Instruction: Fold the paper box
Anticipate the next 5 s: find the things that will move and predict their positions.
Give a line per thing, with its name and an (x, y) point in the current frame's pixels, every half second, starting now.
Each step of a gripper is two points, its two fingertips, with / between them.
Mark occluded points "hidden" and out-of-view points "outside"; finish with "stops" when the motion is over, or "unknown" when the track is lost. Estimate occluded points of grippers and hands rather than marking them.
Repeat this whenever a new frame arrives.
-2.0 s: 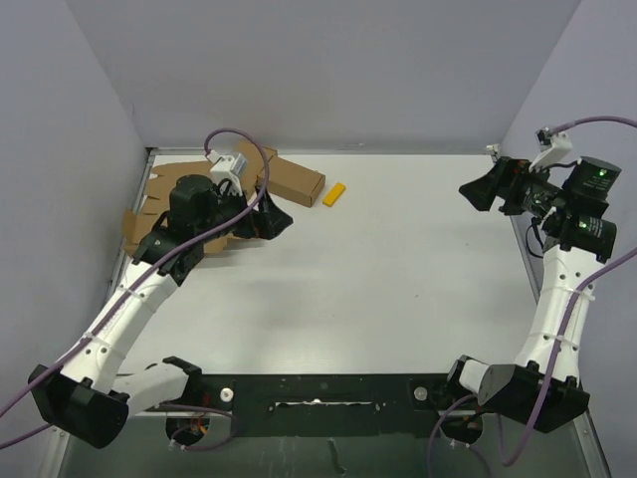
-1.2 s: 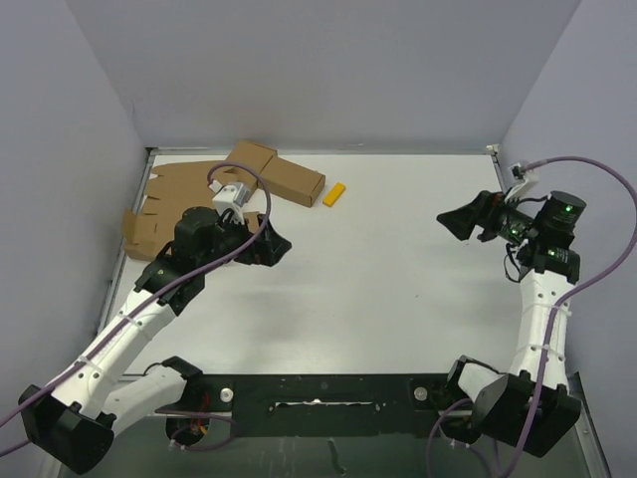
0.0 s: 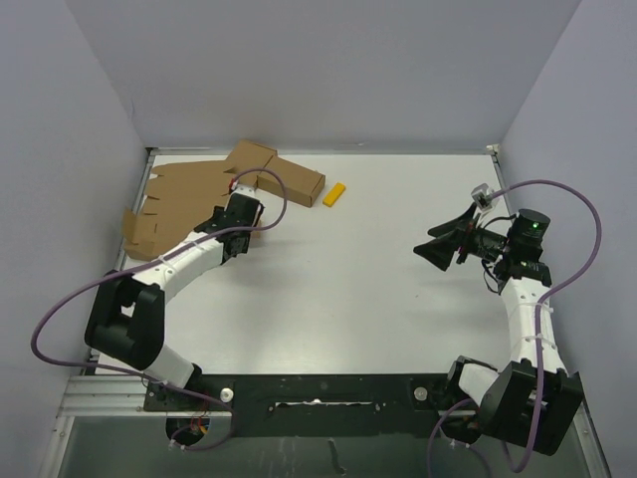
flat brown cardboard box blank: (189, 210) (195, 209) (236, 223) (292, 251) (312, 267) (315, 270) (315, 270) (315, 270) (313, 263) (320, 264) (335, 269)
robot's left gripper: (217, 239)/(232, 242) (226, 244)/(228, 244) (254, 253)/(256, 253) (307, 288)/(309, 288) (340, 288)/(366, 294) (265, 248)/(293, 252) (238, 273)/(263, 272) (240, 278)/(256, 278) (247, 279)/(250, 279) (259, 281)/(261, 281) (279, 296)/(281, 295)

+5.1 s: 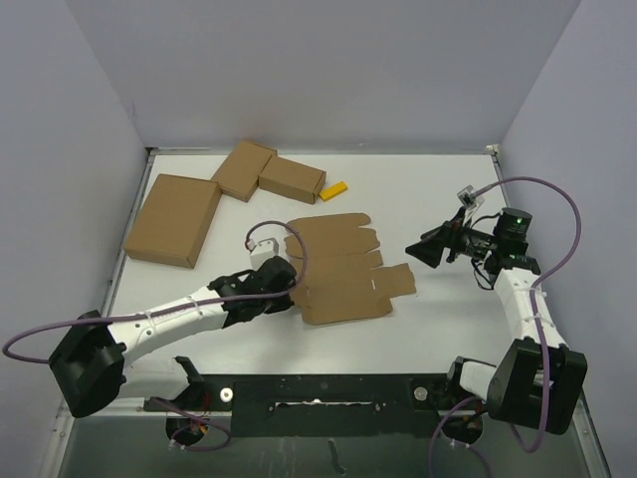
flat brown cardboard box blank: (339, 271) (354, 275) (357, 276) (357, 276) (357, 276) (357, 276) (357, 277) (358, 277) (357, 272) (353, 267) (350, 265)
robot's left gripper: (286, 299)/(288, 298) (295, 306)/(316, 303) (266, 260)/(295, 259) (276, 241)/(295, 235) (283, 237)/(299, 229) (283, 240)/(299, 232) (282, 247)/(299, 238) (273, 254)/(289, 245) (271, 245)/(287, 240) (275, 242)/(288, 240) (286, 234)/(294, 233)
robot's right gripper: (406, 248)/(421, 236) (402, 253)/(419, 240) (399, 257)/(416, 242) (394, 260)/(409, 247) (391, 266)/(394, 264) (394, 261)/(403, 258) (391, 262)/(395, 261) (390, 257)/(391, 256) (390, 248)/(391, 247) stops

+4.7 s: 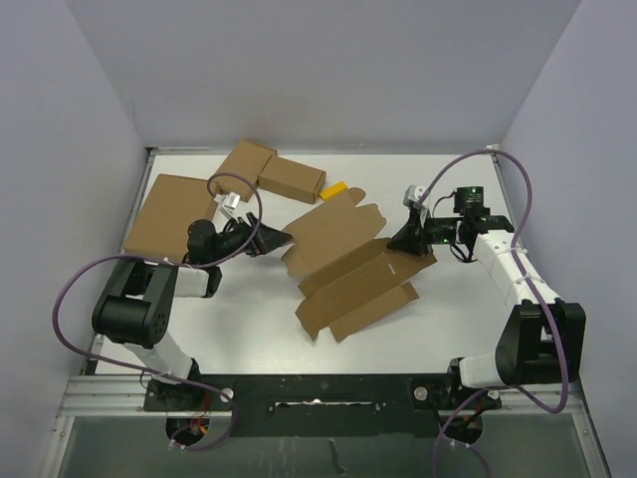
flat brown cardboard box blank: (350, 265) (349, 265) (350, 265) (336, 263) (332, 273) (327, 282) (316, 286) (316, 279) (319, 274) (322, 277) (324, 281)
robot's left gripper: (280, 237)/(291, 235) (291, 232)/(296, 231) (295, 233)/(297, 233) (294, 233)/(295, 234) (295, 244)/(296, 245) (282, 244)/(283, 245) (259, 262)/(261, 263) (270, 256)/(271, 257) (276, 252)/(277, 253) (279, 255)/(280, 256) (281, 257)/(282, 258)
robot's right gripper: (388, 244)/(388, 243) (387, 246)/(387, 244) (388, 246)/(388, 245) (387, 252)/(389, 247) (397, 243)/(402, 235) (392, 249)/(398, 238) (369, 253)/(373, 243) (374, 244)/(376, 242) stops

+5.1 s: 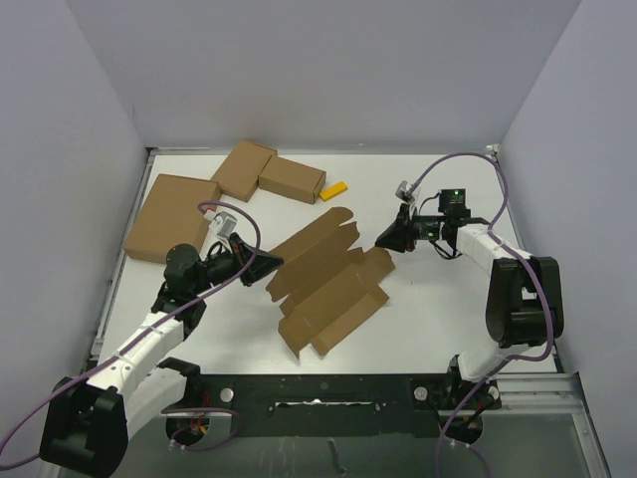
flat brown cardboard box blank: (324, 282) (327, 281) (328, 282) (330, 276) (329, 264) (325, 244) (326, 248) stops
robot's left gripper: (282, 257)/(283, 258) (283, 256)/(284, 257) (284, 256)/(284, 257) (286, 250)/(287, 251) (285, 241)/(286, 242) (280, 223)/(280, 224) stops
robot's right gripper: (376, 243)/(377, 240) (370, 245)/(371, 242) (360, 257)/(360, 251) (360, 259)/(360, 250) (374, 241)/(375, 230) (394, 225)/(396, 217) (379, 229)/(380, 217) (370, 246)/(369, 230) (364, 248)/(363, 233) (359, 247)/(358, 234) (353, 244)/(353, 240)

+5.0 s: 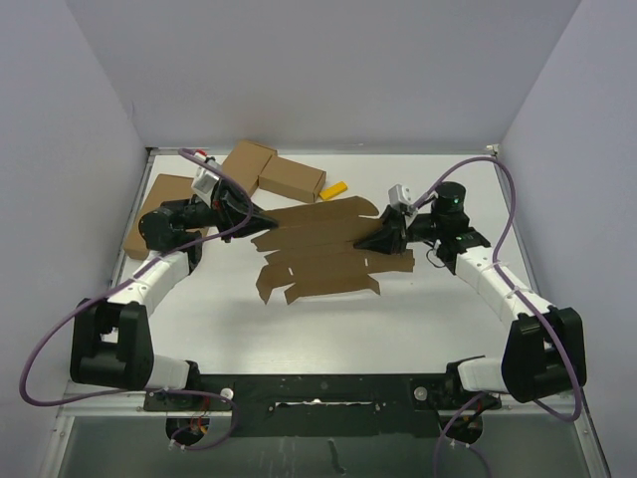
flat brown cardboard box blank: (322, 250) (324, 253) (326, 254) (327, 255) (327, 256) (327, 258) (325, 259) (317, 260) (309, 258) (305, 255) (302, 253)
robot's left gripper: (278, 220)/(277, 221) (271, 209)/(271, 218) (267, 203)/(269, 224) (269, 198)/(277, 221) (280, 218)/(283, 229) (283, 225)/(284, 227) (283, 227)/(283, 229) (279, 226)/(279, 227) (269, 228)/(270, 229) (261, 226)/(262, 227) (258, 225)/(259, 226)
robot's right gripper: (353, 244)/(353, 241) (356, 244)/(356, 242) (358, 246)/(357, 244) (357, 250)/(356, 248) (356, 251)/(356, 249) (356, 252)/(356, 249) (355, 252)/(355, 249) (356, 257)/(355, 242) (372, 247)/(374, 230) (369, 255)/(370, 254) (363, 261)/(363, 260)

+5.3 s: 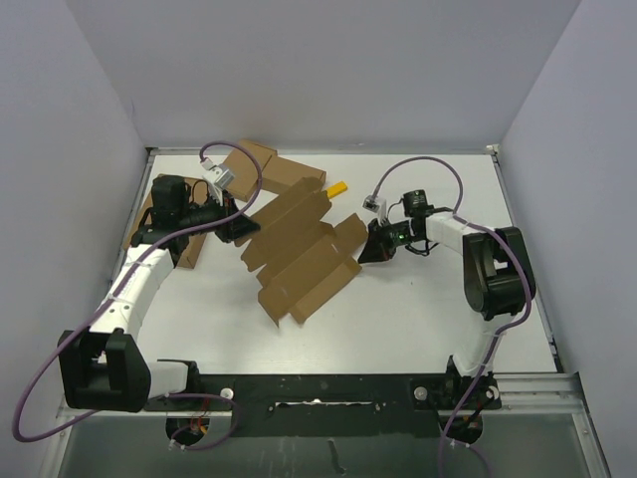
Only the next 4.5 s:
robot's right gripper: (358, 261)/(359, 260) (348, 269)/(348, 269) (344, 273)/(344, 273) (340, 275)/(341, 274) (344, 271)/(345, 270) (355, 255)/(356, 254) (358, 256)/(358, 255) (346, 270)/(347, 269) (345, 277)/(345, 277) (342, 278)/(343, 277)

